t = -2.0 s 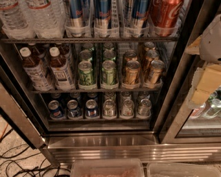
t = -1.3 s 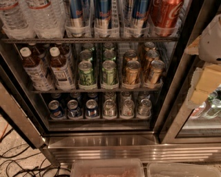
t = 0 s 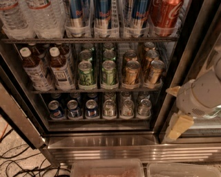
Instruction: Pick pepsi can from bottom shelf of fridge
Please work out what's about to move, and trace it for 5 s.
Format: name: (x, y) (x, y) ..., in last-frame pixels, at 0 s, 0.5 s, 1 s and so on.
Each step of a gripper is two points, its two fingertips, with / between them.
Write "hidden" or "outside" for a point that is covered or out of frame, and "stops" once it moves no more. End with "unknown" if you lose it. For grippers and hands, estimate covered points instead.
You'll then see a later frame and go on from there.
robot gripper: (166, 91)/(166, 140) (153, 98)/(152, 146) (142, 107)/(141, 155) (139, 108)/(138, 155) (132, 111)/(131, 158) (124, 118)/(116, 165) (115, 125)/(100, 171) (113, 122)/(95, 164) (112, 115)/(93, 151) (114, 118)/(92, 153) (117, 119)/(92, 151)

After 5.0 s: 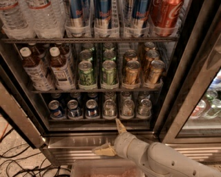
robot gripper: (117, 119)/(92, 151) (114, 112)/(92, 141) (111, 114)/(93, 138) (104, 117)/(95, 131) (103, 117)/(95, 130) (102, 116)/(94, 129) (100, 112)/(90, 124) (99, 109)/(90, 120) (98, 107)/(89, 117) (98, 104)/(88, 114) (97, 101)/(85, 113)

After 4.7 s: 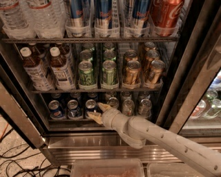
blue Pepsi can: (92, 109) (92, 109) (92, 109) (92, 109) (92, 109) (91, 107) (88, 107) (86, 108) (93, 114) (101, 121) (104, 128)
blue Pepsi can: (93, 99) (91, 98) (90, 98) (89, 98) (89, 98) (90, 98) (91, 99) (92, 100) (92, 102) (92, 104) (93, 104)
robot gripper: (98, 103)/(87, 113) (97, 101)/(85, 112) (97, 100)/(84, 112) (97, 101)/(84, 111) (97, 101)/(85, 111) (95, 99)/(83, 110) (93, 99)/(80, 111) (90, 99)/(78, 112) (95, 104)/(85, 118) (103, 110)/(95, 127) (107, 115)/(98, 134)

